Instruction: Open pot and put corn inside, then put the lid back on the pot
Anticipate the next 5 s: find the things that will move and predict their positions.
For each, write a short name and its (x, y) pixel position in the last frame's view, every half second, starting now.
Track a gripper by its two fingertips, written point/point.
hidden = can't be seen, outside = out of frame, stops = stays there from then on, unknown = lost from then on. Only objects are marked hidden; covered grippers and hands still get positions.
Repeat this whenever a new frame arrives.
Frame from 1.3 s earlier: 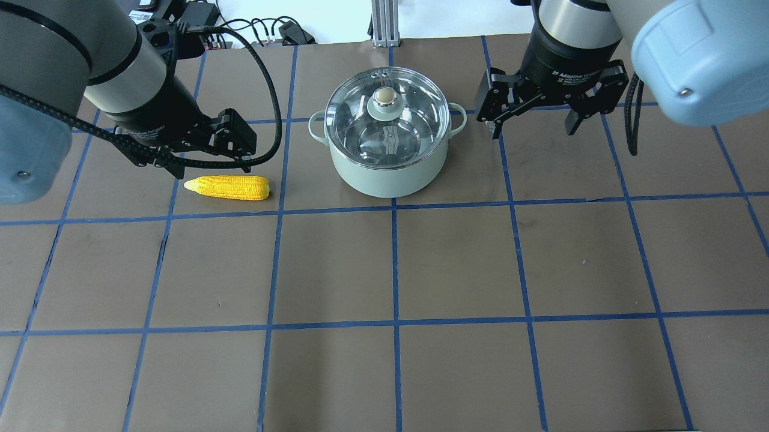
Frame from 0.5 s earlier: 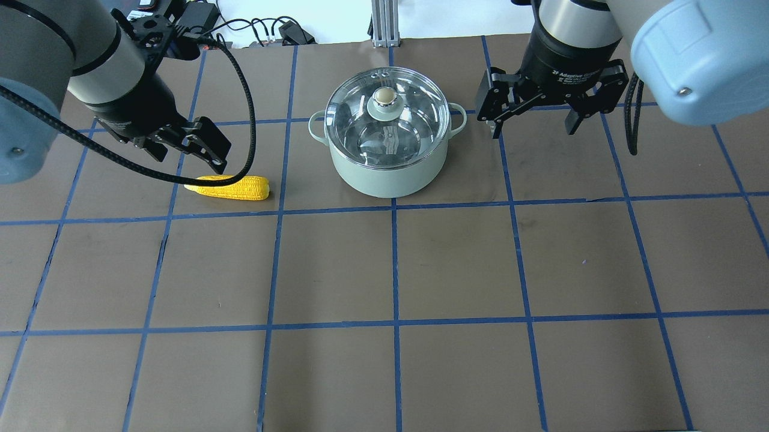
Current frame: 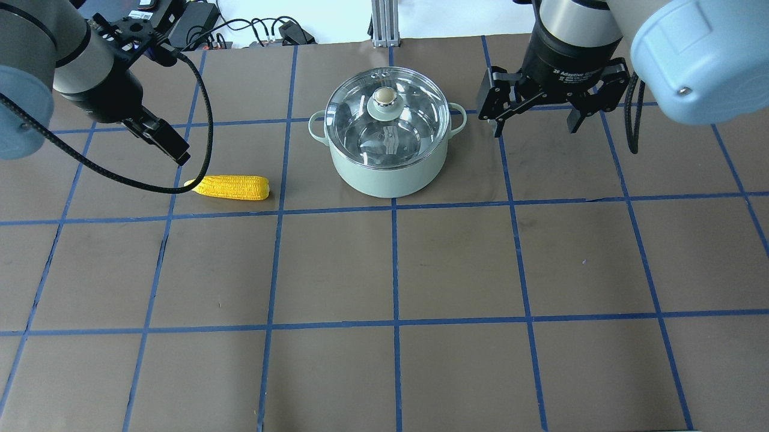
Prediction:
yellow corn cob: (228, 187) (228, 187) (228, 187) (228, 187) (228, 187) (228, 187) (228, 187) (225, 185) (218, 178) (200, 155) (196, 150)
robot's left gripper: (145, 135)/(185, 160) (171, 135)/(189, 171) (199, 142)/(199, 180) (215, 155)/(207, 190) (224, 169)/(214, 202) (228, 170)/(219, 203) (231, 174)/(223, 206) (231, 182)/(225, 202) (220, 173)/(216, 188) (202, 151)/(199, 165) (199, 147)/(196, 160)
robot's right gripper: (498, 131)/(566, 127) (493, 131)/(560, 128) (490, 129)/(556, 125) (474, 97)/(538, 93) (381, 110)/(432, 113) (363, 108)/(410, 112) (362, 104)/(406, 107) (372, 106)/(395, 107) (372, 105)/(395, 105) (372, 106)/(396, 106) (363, 101)/(403, 102)

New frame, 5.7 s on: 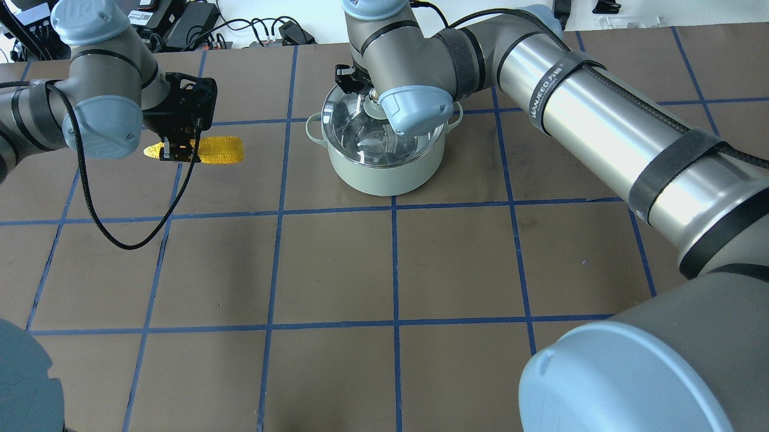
yellow corn cob: (196, 150) (197, 151) (200, 151) (208, 147) (224, 135) (274, 92) (337, 75) (368, 79) (380, 89) (386, 109) (393, 139)
glass pot lid with knob: (384, 116) (384, 116) (385, 114) (394, 106) (415, 97) (485, 107) (527, 127) (529, 136) (529, 137) (529, 137) (525, 132)
robot's left gripper: (199, 147)/(197, 160) (201, 147)/(198, 161) (204, 148)/(202, 161) (206, 148)/(204, 161) (228, 126)/(227, 140) (279, 81)/(279, 98) (338, 69)/(339, 86) (375, 73)/(377, 89) (380, 84)/(381, 100) (377, 78)/(382, 105) (361, 67)/(378, 109)
robot's right gripper: (366, 96)/(395, 96) (369, 96)/(398, 96) (372, 96)/(397, 96) (373, 83)/(398, 84) (408, 69)/(437, 70) (475, 78)/(508, 77) (508, 95)/(543, 92) (509, 106)/(544, 101) stops

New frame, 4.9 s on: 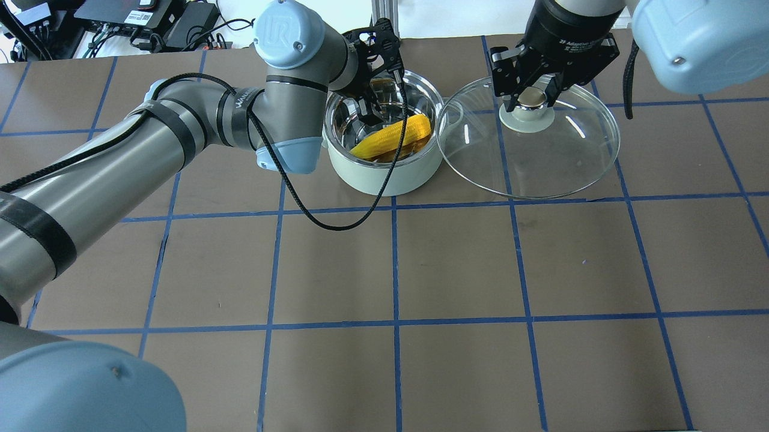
glass pot lid with knob: (529, 137) (514, 116) (446, 103) (397, 106) (387, 109) (386, 110) (386, 111) (385, 112) stops
robot's left gripper: (368, 67)/(381, 109) (308, 62)/(337, 96) (220, 64)/(265, 83) (197, 104)/(252, 103) (191, 159)/(248, 153) (188, 180)/(246, 172) (187, 182)/(245, 174) (185, 183)/(244, 175) (186, 185)/(245, 177) (179, 186)/(238, 179) (171, 186)/(231, 180)
robot's right gripper: (509, 105)/(544, 101) (503, 95)/(538, 91) (431, 71)/(462, 69) (381, 84)/(408, 85) (375, 88)/(401, 90) (374, 89)/(399, 90) (374, 88)/(399, 89) (373, 90)/(399, 92) (373, 94)/(398, 95) (368, 94)/(403, 96) (366, 95)/(405, 97)

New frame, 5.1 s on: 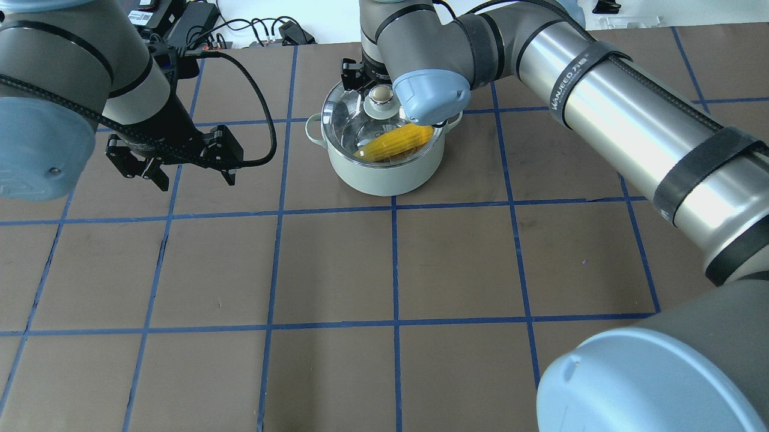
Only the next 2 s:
robot's left gripper: (171, 186)/(231, 180) (185, 184)/(243, 177) stops
robot's right gripper: (366, 95)/(405, 96) (374, 84)/(418, 85) (460, 73)/(518, 76) (497, 86)/(564, 88) (500, 105)/(568, 106)

